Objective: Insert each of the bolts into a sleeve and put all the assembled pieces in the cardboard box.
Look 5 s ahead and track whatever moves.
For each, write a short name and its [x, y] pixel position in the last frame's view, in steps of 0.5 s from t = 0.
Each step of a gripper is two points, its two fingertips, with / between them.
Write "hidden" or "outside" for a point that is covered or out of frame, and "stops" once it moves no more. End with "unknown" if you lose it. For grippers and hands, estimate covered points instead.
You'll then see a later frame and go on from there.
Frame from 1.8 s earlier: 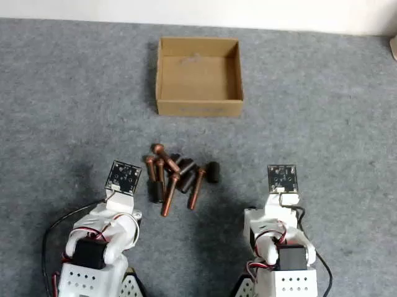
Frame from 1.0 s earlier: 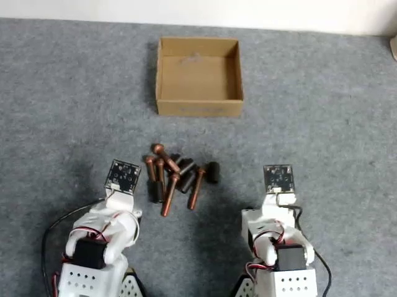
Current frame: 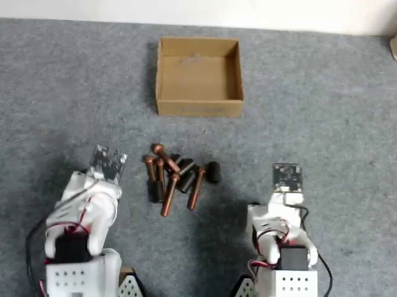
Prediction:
left gripper: [92, 167]/[98, 168] [115, 167]/[120, 168] stops
right gripper: [277, 203]/[254, 203] [293, 202]/[274, 199] [291, 205]/[275, 206] [298, 199]/[283, 200] [284, 166]/[267, 166] [223, 167]/[206, 168] [197, 171]/[184, 178] [197, 168]/[182, 173] [209, 168]/[192, 171] [214, 169]/[197, 171] [219, 164]/[201, 165]

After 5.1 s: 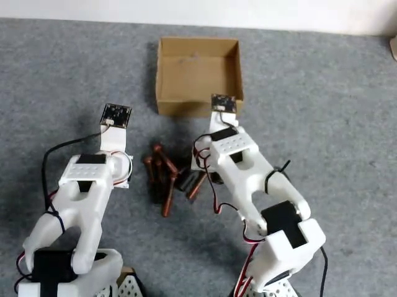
right gripper: [220, 163]/[202, 163] [224, 159]/[206, 158] [228, 157]/[210, 156] [235, 157]/[217, 155] [246, 155]/[229, 152] [231, 160]/[213, 157] [227, 170]/[209, 168] [224, 178]/[206, 181] [226, 175]/[209, 178] [231, 173]/[217, 174] [239, 165]/[225, 166]

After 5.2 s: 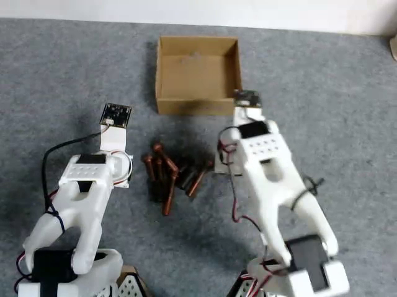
black sleeve: hidden hidden [248, 171] [247, 173] [247, 171] [247, 171] [247, 171] [247, 171] [247, 171] [235, 167] [221, 162]
copper bolt: [166, 158] [166, 158] [166, 158] [166, 158] hidden hidden [169, 154] [168, 155] [166, 156] [168, 140] [172, 122]
left gripper: [113, 168]/[118, 170] [113, 168]/[118, 170] [132, 168]/[138, 170] [138, 155]/[145, 152] [161, 162]/[175, 156] [157, 158]/[171, 151] [155, 156]/[169, 147] [157, 155]/[169, 148] [159, 155]/[169, 148] [163, 138]/[173, 134] [167, 116]/[179, 116]
right gripper: [243, 161]/[229, 163] [261, 165]/[247, 166] [255, 176]/[241, 176] [254, 176]/[241, 176] [254, 174]/[240, 174] [254, 174]/[240, 174] [254, 174]/[240, 174] [254, 174]/[240, 174] [254, 174]/[240, 174] [242, 169]/[228, 171] [228, 162]/[214, 166]

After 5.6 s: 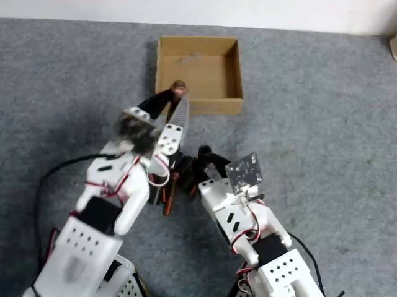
black sleeve: [204, 157] hidden hidden hidden [194, 163] [196, 164] [197, 167] [194, 169] stops
copper bolt: [176, 99] [183, 107] [190, 114] [191, 118] [186, 117] [189, 125] [191, 131] [188, 131] [188, 135] [185, 137] [185, 147]
left gripper: [173, 90]/[185, 93] [179, 100]/[194, 102] [185, 110]/[202, 110] [185, 115]/[203, 113] [180, 116]/[197, 114] [184, 123]/[199, 122] [186, 128]/[201, 128] [183, 127]/[199, 127] [182, 133]/[198, 132] [180, 135]/[195, 132] [179, 145]/[196, 140]
right gripper: [210, 155]/[197, 160] [209, 153]/[196, 159] [208, 151]/[195, 158] [204, 152]/[192, 160] [199, 154]/[188, 164] [202, 158]/[190, 166] [204, 164]/[192, 170] [201, 166]/[189, 173] stops

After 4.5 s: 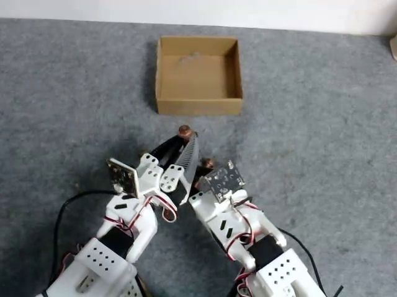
black sleeve: [193, 170] [193, 171] [196, 168] [200, 166] [200, 165] hidden hidden [204, 160] [214, 129] [225, 99] hidden
copper bolt: [185, 137] [185, 147] [192, 153] [199, 159] [200, 158] [199, 156] [200, 157] [203, 152] [214, 122] [225, 92] [227, 88]
left gripper: [180, 135]/[195, 132] [179, 145]/[196, 140] [180, 147]/[208, 151] [181, 149]/[219, 161] [186, 149]/[215, 156] [194, 145]/[209, 148] [183, 139]/[204, 142] [168, 132]/[191, 137] [137, 130]/[152, 131] [107, 127]/[112, 124] [107, 127]/[112, 124]
right gripper: [199, 166]/[187, 173] [199, 168]/[187, 174] [203, 166]/[190, 172] [207, 163]/[194, 169] [208, 162]/[195, 168] [209, 161]/[195, 167] [208, 162]/[195, 168] [210, 157]/[197, 162] [221, 129]/[207, 133] [233, 101]/[218, 104] [234, 77]/[221, 79]

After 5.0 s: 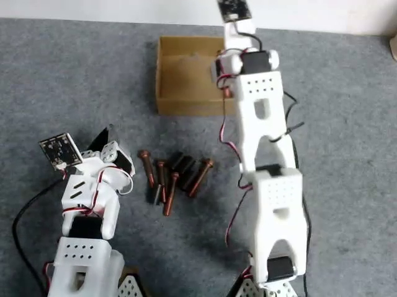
left gripper: [107, 127]/[112, 124] [107, 127]/[112, 124] [107, 127]/[112, 124] [107, 127]/[113, 124] [109, 127]/[114, 125] [110, 127]/[116, 125] [113, 131]/[119, 129] [118, 141]/[123, 139] [120, 145]/[125, 144] stops
right gripper: [234, 77]/[221, 79] [236, 82]/[223, 84] [236, 81]/[222, 84] [238, 78]/[220, 81] [241, 76]/[222, 79] [244, 75]/[225, 78] [252, 85]/[229, 87] [267, 113]/[236, 111] [272, 153]/[240, 156] [245, 175]/[223, 179] [228, 183]/[206, 189]

